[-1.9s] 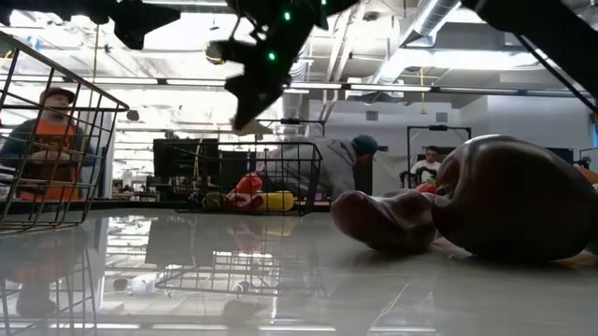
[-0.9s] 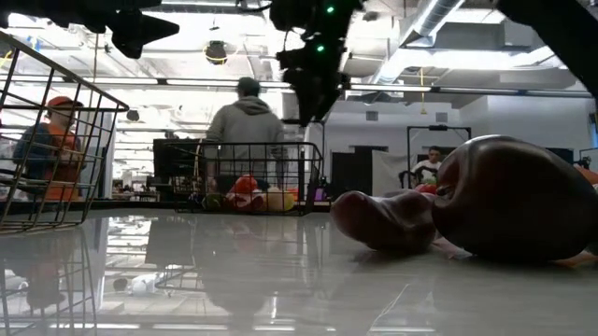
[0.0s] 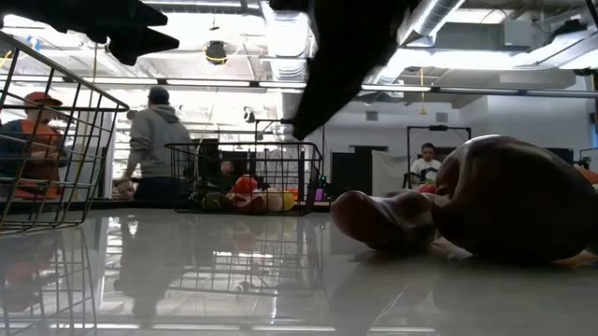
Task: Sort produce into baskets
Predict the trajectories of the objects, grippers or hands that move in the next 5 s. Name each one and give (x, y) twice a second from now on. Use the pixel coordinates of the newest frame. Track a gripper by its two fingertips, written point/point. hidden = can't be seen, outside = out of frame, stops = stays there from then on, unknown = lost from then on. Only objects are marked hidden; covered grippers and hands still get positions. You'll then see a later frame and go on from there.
purple sweet potato: (386, 220) (386, 220) (386, 220) (386, 220) (386, 220) (386, 220) (383, 220) (372, 219) (353, 217) (322, 187) (291, 157)
dark red apple: (515, 199) (515, 199) (515, 199) (515, 199) (515, 199) (515, 199) (519, 199) (528, 200) (534, 200) stops
robot's left gripper: (178, 45)/(169, 26) (180, 35)/(167, 10) (171, 25)/outside (175, 31)/(155, 5) (175, 38)/(155, 14) (174, 41)/(155, 17) (174, 40)/(155, 16) (174, 41)/(154, 17) (174, 41)/(155, 18) (175, 43)/(159, 21) (166, 34)/(150, 10)
robot's right gripper: (290, 127)/(294, 138) (239, 120)/(253, 131) (228, 101)/(247, 117) (324, 111)/(293, 126) (396, 178)/(337, 175) (407, 208)/(341, 198) (399, 206)/(337, 199) (414, 237)/(353, 224) (379, 230)/(348, 223) (307, 161)/(294, 148) (258, 115)/(260, 100)

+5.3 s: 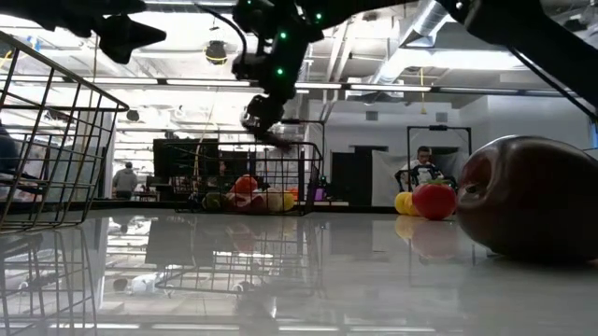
purple sweet potato: (272, 139) (284, 190) stops
red tomato: (434, 201) (434, 201) (434, 201) (434, 201) (434, 201) (419, 198) (336, 120) (180, 36) (50, 18) hidden hidden
robot's left gripper: (165, 37)/(148, 13) (164, 40)/(147, 16) (164, 39)/(145, 13) (164, 39)/(146, 13) (164, 41)/(146, 16) (164, 41)/(146, 15) (164, 36)/(145, 8) outside outside outside outside
robot's right gripper: (262, 130)/(271, 115) (331, 117)/(344, 101) (383, 149)/(402, 140) (418, 185)/(445, 180) (427, 209)/(456, 204) (406, 205)/(431, 204) (320, 118)/(342, 140) outside/(195, 56) outside/(66, 31) outside/(62, 91) (51, 6)/(122, 61)

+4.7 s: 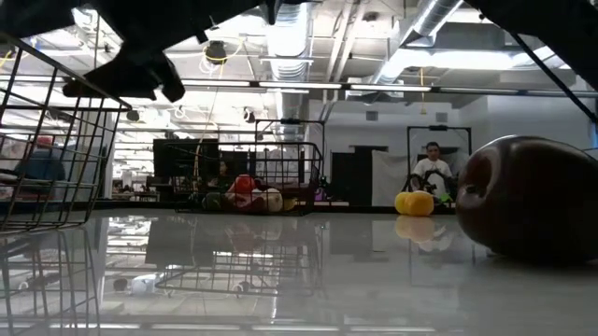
dark red apple: (534, 200) (534, 200) (534, 200) (534, 200) (531, 199) (512, 197) (482, 194) (499, 193) (499, 192) (500, 194) (512, 196)
robot's left gripper: outside outside outside outside outside outside (167, 1)/outside (167, 3)/outside outside stops
robot's right gripper: outside/(71, 87) outside/(164, 41) (241, 95)/(275, 108) (417, 44)/(422, 83) (508, 137)/(492, 139) (500, 204)/(481, 182) (449, 225)/(442, 198) (443, 215)/(437, 190) (418, 155)/(431, 147) (462, 129)/(480, 133) (460, 193)/(483, 196)

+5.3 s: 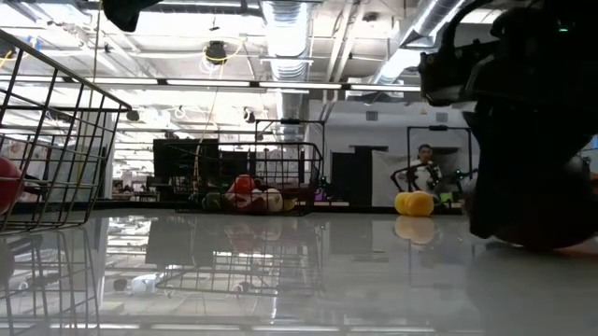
dark red apple: (529, 197) (511, 183) hidden hidden hidden (0, 175) hidden hidden hidden hidden hidden
robot's right gripper: (476, 235)/(492, 226) (466, 228)/(481, 221) outside/(246, 50) outside outside/(15, 35) outside/(33, 54) outside/(75, 23) (232, 78)/(274, 101) (513, 70)/(530, 82) (561, 116)/(593, 104) outside

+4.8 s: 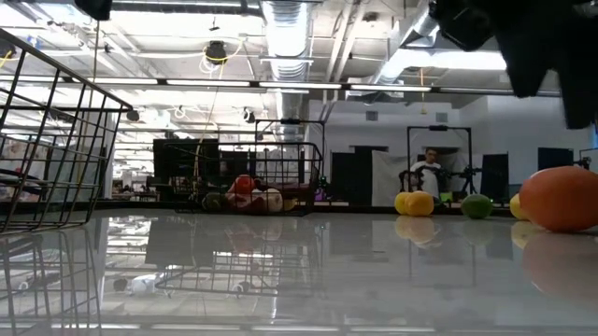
green pear: hidden hidden hidden (282, 82) (172, 53) (28, 35) (35, 137) (44, 199) (51, 200) stops
robot's right gripper: (521, 99)/(583, 129) outside outside (435, 169)/(487, 189) outside/(180, 60) outside/(48, 32) outside/(70, 86) (75, 35)/(137, 80) (223, 112)/(259, 117) (296, 150)/(318, 139) (355, 137)/(366, 121)

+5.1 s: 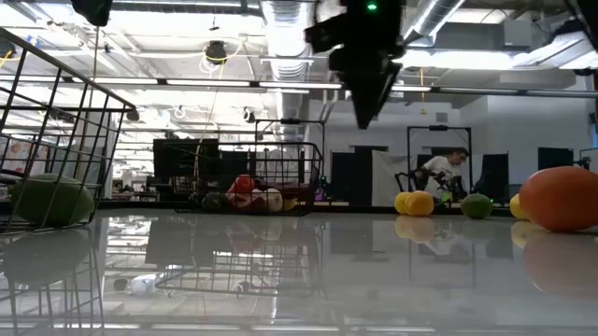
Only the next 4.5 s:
orange-yellow lemon: (419, 203) (419, 203) (419, 203) (419, 203) (419, 203) (424, 203) (428, 203) (425, 204) (401, 195) (329, 131)
robot's left gripper: outside (154, 6)/outside (198, 34)/(194, 16) (215, 23)/(213, 7) (216, 19)/(215, 0) (215, 21)/(215, 3) (215, 20)/(215, 2) (215, 20)/(215, 2) (208, 14)/outside outside
robot's right gripper: (365, 129)/(377, 114) (407, 150)/(426, 139) (429, 173)/(445, 164) (425, 171)/(447, 166) (413, 185)/(439, 181) (404, 188)/(435, 188) (403, 211)/(434, 208) (408, 212)/(435, 208) (399, 212)/(419, 211) (314, 141)/(332, 155)

